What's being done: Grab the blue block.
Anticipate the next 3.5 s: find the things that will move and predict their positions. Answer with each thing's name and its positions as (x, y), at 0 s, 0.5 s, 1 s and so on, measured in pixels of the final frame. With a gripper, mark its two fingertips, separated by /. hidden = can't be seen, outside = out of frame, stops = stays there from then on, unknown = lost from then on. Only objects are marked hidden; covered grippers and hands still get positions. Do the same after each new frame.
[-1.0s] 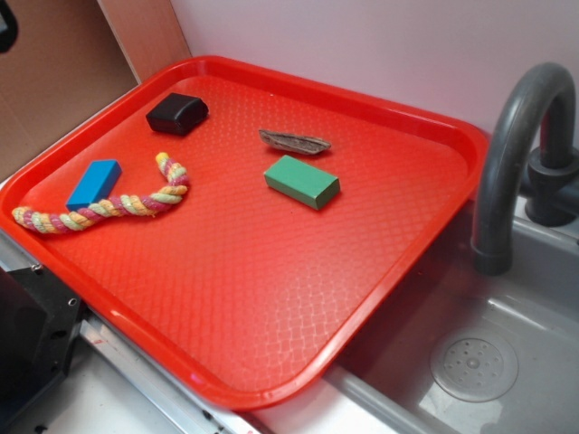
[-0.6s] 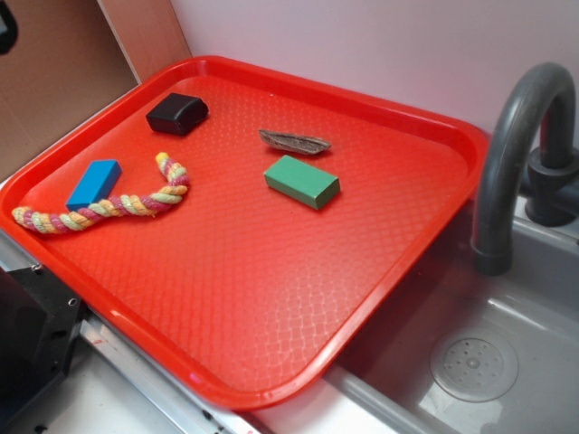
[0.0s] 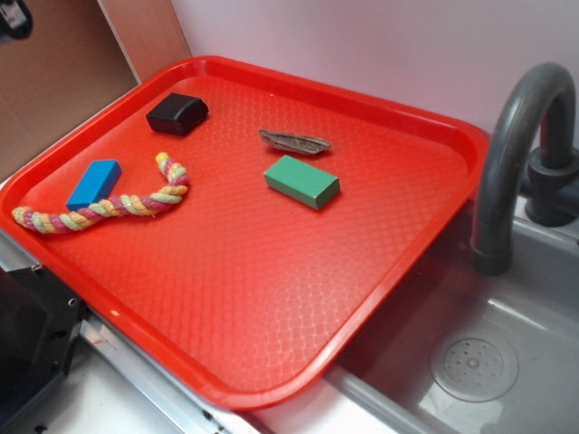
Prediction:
blue block: (93, 185) (93, 185) (93, 185) (93, 185) (96, 185) (78, 131) (61, 78) (47, 34)
robot's right gripper: outside/(19, 36) outside/(34, 90) (24, 135)/(81, 132) (77, 166)/(128, 167) (95, 163)/(138, 165) (100, 163)/(135, 166) (87, 105)/(123, 100) outside

